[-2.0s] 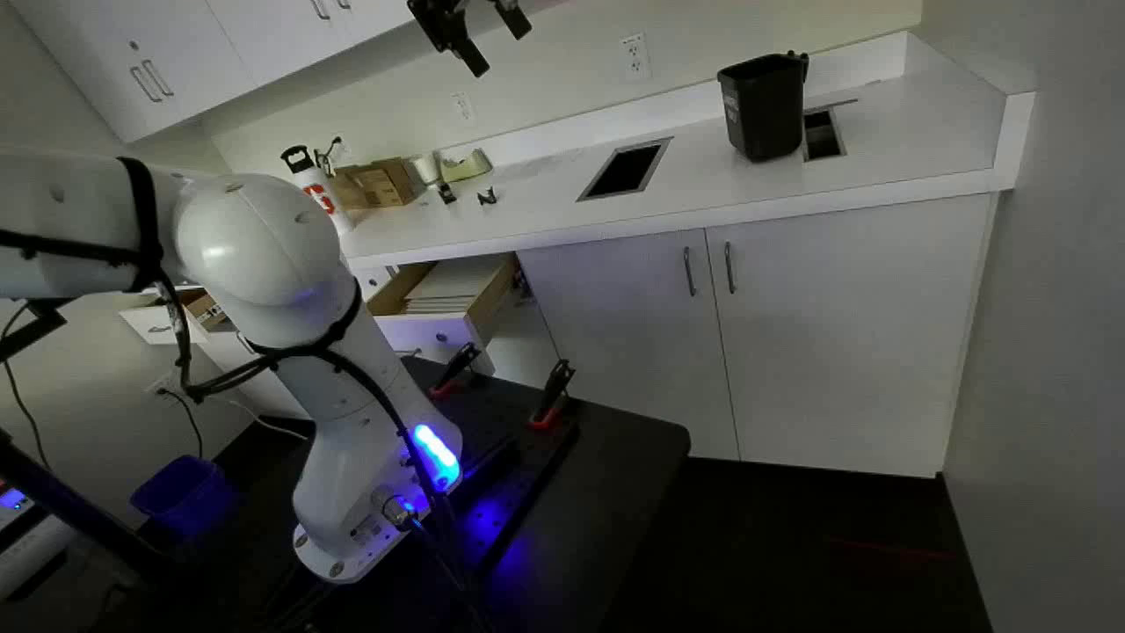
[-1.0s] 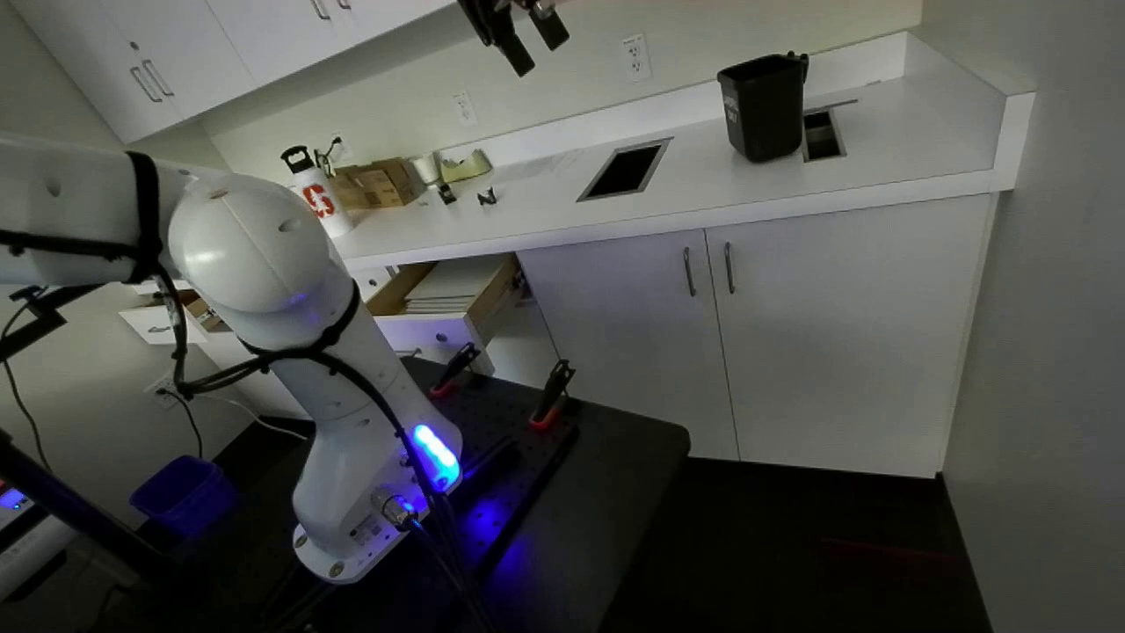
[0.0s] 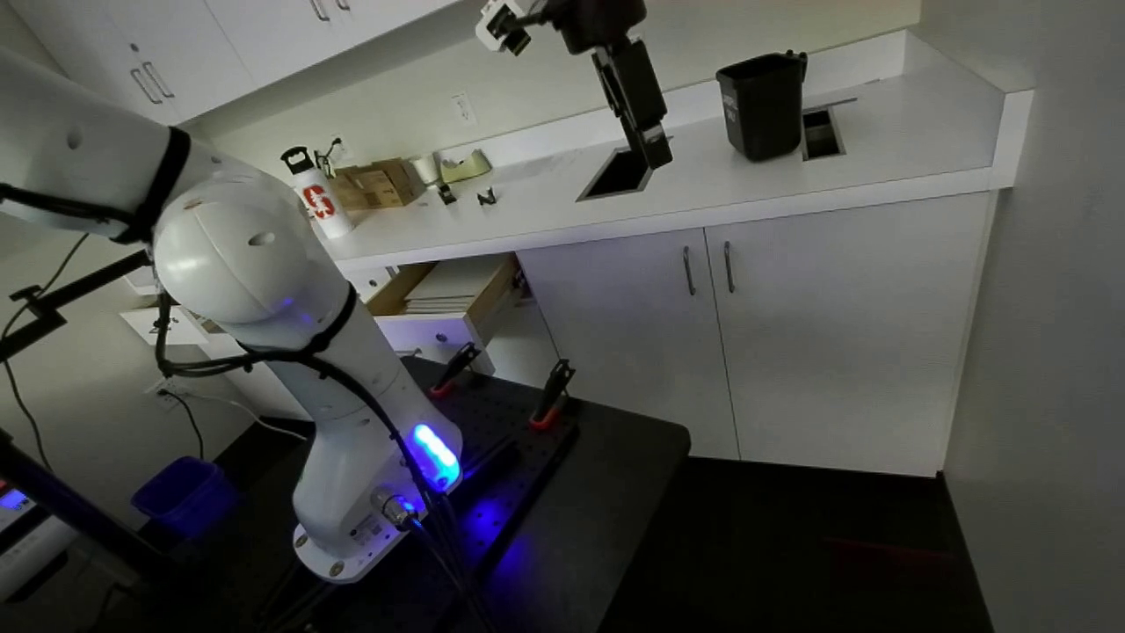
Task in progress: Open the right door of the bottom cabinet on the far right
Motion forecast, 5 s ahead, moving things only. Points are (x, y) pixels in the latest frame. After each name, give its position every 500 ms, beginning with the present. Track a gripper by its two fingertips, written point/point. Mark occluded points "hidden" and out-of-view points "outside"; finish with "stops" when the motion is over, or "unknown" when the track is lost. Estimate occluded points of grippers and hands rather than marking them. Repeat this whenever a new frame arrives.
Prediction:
gripper: (664, 162)/(643, 146) (683, 218)/(682, 175) (679, 253)/(703, 203) (685, 246)/(717, 197) (665, 262)/(707, 222) (672, 296)/(721, 271) (698, 316)/(747, 294) (705, 312)/(753, 290) (709, 307)/(753, 285) (711, 288)/(754, 266) (708, 288)/(751, 266)

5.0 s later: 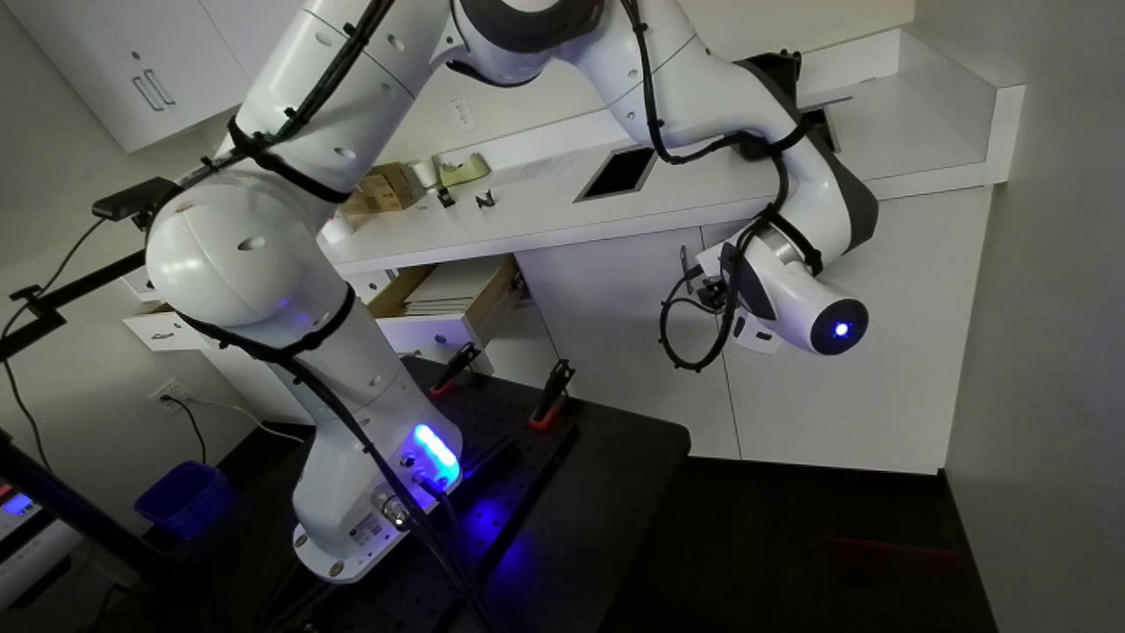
white cabinet door: (844, 338) (844, 338) (844, 338) (844, 338) (847, 345) (854, 358) (860, 371) stops
gripper: (708, 288)/(751, 266) (709, 280)/(751, 259) (711, 275)/(744, 260) (720, 272)/(729, 268) (723, 273)/(728, 271) (729, 297)/(735, 294) (784, 357)/(791, 354) (836, 390)/(847, 385) (807, 379)/(845, 354) (798, 354)/(848, 317) (795, 286)/(845, 239)

